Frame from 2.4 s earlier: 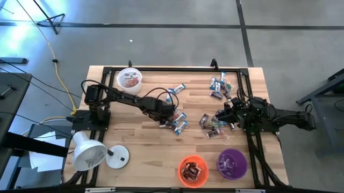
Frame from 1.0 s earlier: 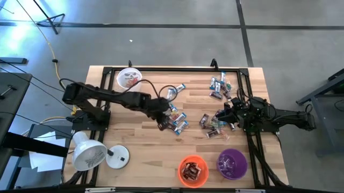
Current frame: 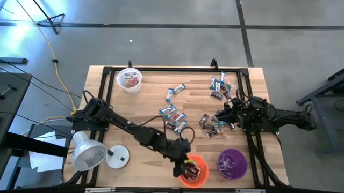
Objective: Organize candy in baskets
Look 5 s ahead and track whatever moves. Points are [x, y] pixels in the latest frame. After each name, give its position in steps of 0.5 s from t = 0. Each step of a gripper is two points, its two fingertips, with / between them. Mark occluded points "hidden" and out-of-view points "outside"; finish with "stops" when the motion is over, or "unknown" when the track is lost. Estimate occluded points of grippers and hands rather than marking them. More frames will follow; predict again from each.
robot's left gripper: [191, 165]/[191, 165] [193, 164]/[193, 169] [188, 158]/[188, 164] [173, 135]/[171, 141] [173, 123]/[171, 128] [173, 122]/[171, 127] [172, 123]/[171, 127] [169, 126]/[169, 126] [172, 133]/[172, 134] [185, 160]/[185, 160] [192, 171]/[191, 173]

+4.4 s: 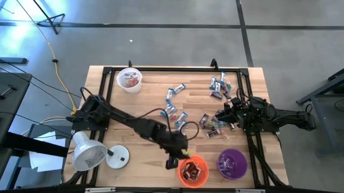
robot's left gripper: [184, 156]/[184, 157] [191, 171]/[191, 172] [193, 168]/[192, 173] [181, 146]/[181, 151] [176, 117]/[175, 122] [172, 112]/[173, 117] [174, 116]/[177, 120] [174, 116]/[177, 120] [175, 117]/[177, 120] [176, 118]/[176, 119] [175, 116]/[175, 116]

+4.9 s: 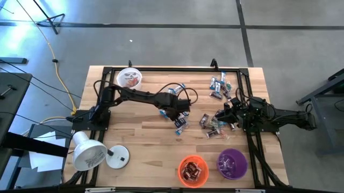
robot's left gripper: [175, 117]/[175, 117] [168, 106]/[168, 106] [142, 81]/[142, 81] [135, 75]/[135, 75] [132, 74]/[132, 74] [130, 74]/[133, 76] [146, 79]/[148, 81] [162, 93]/[164, 96] [170, 95]/[171, 97] [169, 96]/[170, 98] [154, 108]/[155, 111]

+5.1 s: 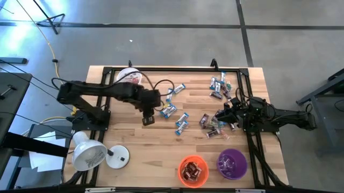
robot's left gripper: [153, 110]/[154, 113] [148, 118]/[149, 121] [147, 124]/[148, 127] [147, 123]/[149, 126] [147, 123]/[149, 126] [147, 123]/[149, 126] [147, 120]/[149, 123] [139, 114]/[140, 117] [134, 111]/[135, 115] [128, 103]/[129, 106] [128, 99]/[129, 102]
robot's right gripper: [217, 119]/[215, 117] [217, 118]/[215, 116] [215, 107]/[214, 106] [215, 102]/[215, 102] [215, 101]/[215, 101] [217, 96]/[217, 96] [219, 101]/[218, 100] [206, 99]/[207, 97] [201, 91]/[201, 87] [191, 88]/[190, 85] [192, 89]/[191, 85]

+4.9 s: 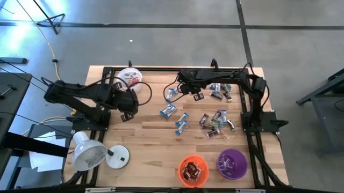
robot's right gripper: [193, 89]/[191, 85] [184, 90]/[182, 84] [180, 92]/[178, 85] [179, 94]/[178, 88] [178, 95]/[177, 88] [178, 95]/[177, 91] [177, 93]/[177, 92] [178, 95]/[177, 90] [179, 94]/[178, 89] [180, 92]/[179, 87] [179, 90]/[179, 90]

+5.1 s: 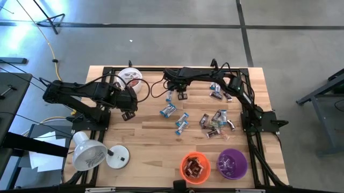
robot's right gripper: [180, 90]/[180, 89] [179, 89]/[179, 89] [189, 97]/[189, 96] [214, 118]/[214, 118] [232, 154]/[232, 154] [233, 161]/[237, 157] [212, 130]/[214, 124] [181, 103]/[183, 98] [167, 97]/[171, 96] [170, 91]/[174, 91] [165, 97]/[170, 97]

